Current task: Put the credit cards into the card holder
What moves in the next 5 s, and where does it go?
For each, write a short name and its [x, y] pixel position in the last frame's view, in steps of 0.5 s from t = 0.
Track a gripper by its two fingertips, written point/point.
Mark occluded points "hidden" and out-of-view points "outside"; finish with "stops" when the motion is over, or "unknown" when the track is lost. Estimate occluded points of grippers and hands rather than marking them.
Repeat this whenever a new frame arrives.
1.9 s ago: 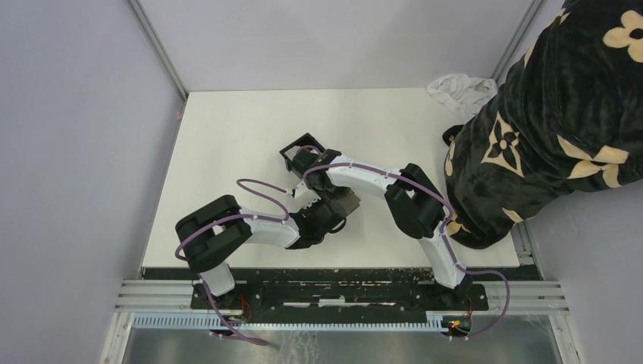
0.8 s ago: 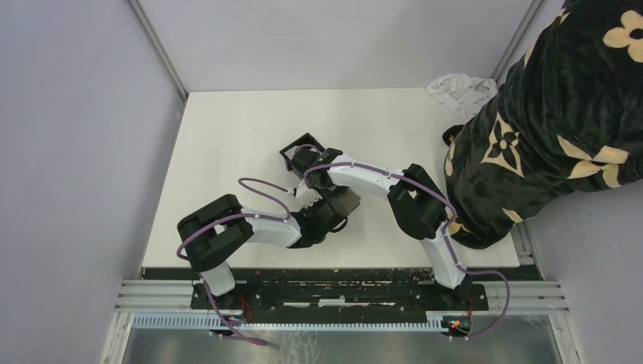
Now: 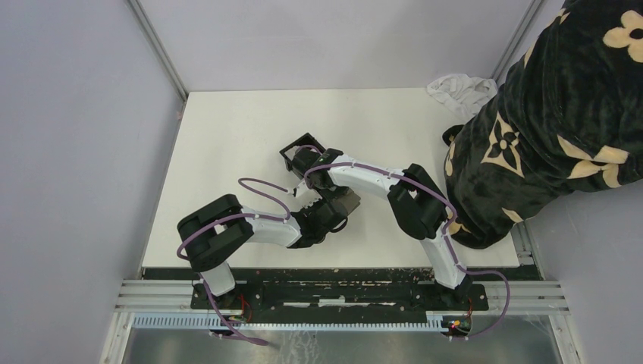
robot's left gripper: [331, 211]/[336, 208] [331, 211]/[336, 208] [331, 211]/[336, 208] [331, 211]/[336, 208] [325, 213]/[331, 210] [312, 219]/[321, 214] [307, 216]/[319, 209] stops
robot's right gripper: [343, 193]/[344, 192] [343, 194]/[343, 194] [342, 195]/[342, 195] [341, 197]/[343, 195] [333, 196]/[337, 193] [336, 193]/[343, 189] [345, 203]/[354, 201] [345, 200]/[352, 200] [345, 199]/[352, 200] [343, 204]/[350, 205] [341, 203]/[348, 205]

